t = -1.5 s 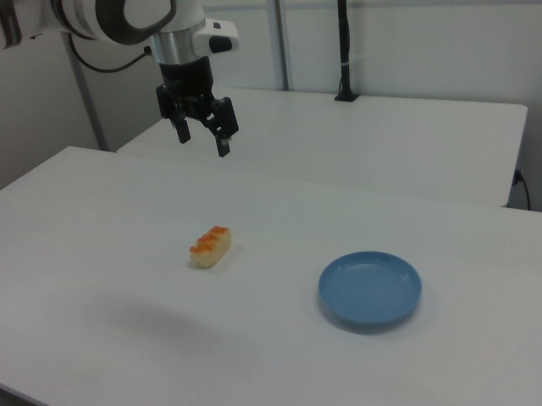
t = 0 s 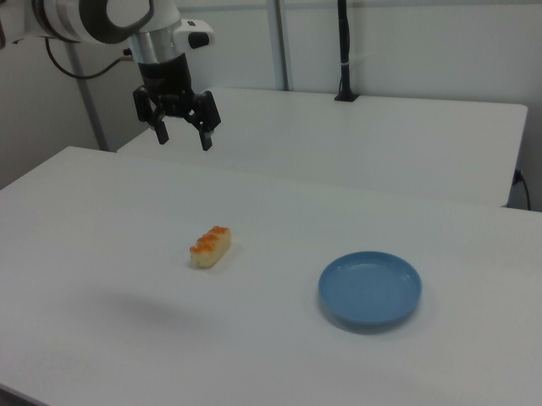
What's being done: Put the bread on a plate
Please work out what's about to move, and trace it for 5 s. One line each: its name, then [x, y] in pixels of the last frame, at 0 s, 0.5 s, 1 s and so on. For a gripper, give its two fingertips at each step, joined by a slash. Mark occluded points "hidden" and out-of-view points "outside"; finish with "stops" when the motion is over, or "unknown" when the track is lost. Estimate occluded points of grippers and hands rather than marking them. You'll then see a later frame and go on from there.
bread loaf: [211, 246] [211, 246] [211, 246] [211, 246] [211, 246] [211, 246] [211, 246] [210, 247] [224, 229] [246, 203] [279, 193]
gripper: [206, 147]/[166, 142] [205, 151]/[165, 146] [212, 177]/[177, 170] [220, 200]/[187, 192] [221, 232]/[188, 226] [215, 240]/[183, 234] [214, 247]/[182, 242] [216, 252]/[189, 248] [213, 247]/[202, 244] [244, 212]/[233, 209] [282, 191]/[269, 188]

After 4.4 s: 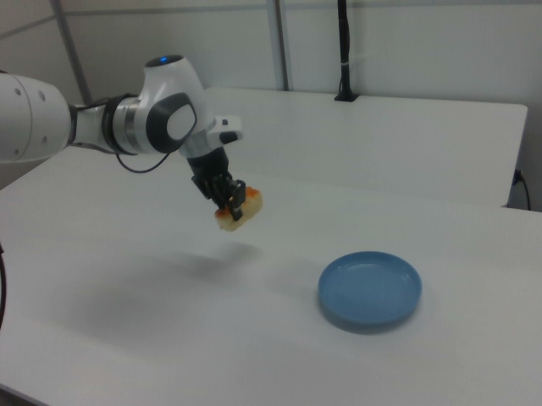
bread loaf: [239, 209] [271, 187] [306, 212] [342, 236] [355, 255] [360, 267] [359, 273] [357, 278] stops
gripper: [237, 217]/[226, 214] [270, 192]/[258, 189] [320, 196]/[308, 192] [341, 241]/[331, 236] [355, 265]/[344, 259] [363, 275]/[345, 265] [375, 274]/[342, 257] [344, 208]/[311, 192] [236, 134]/[201, 124] [199, 137]/[161, 129] [207, 141]/[166, 135]

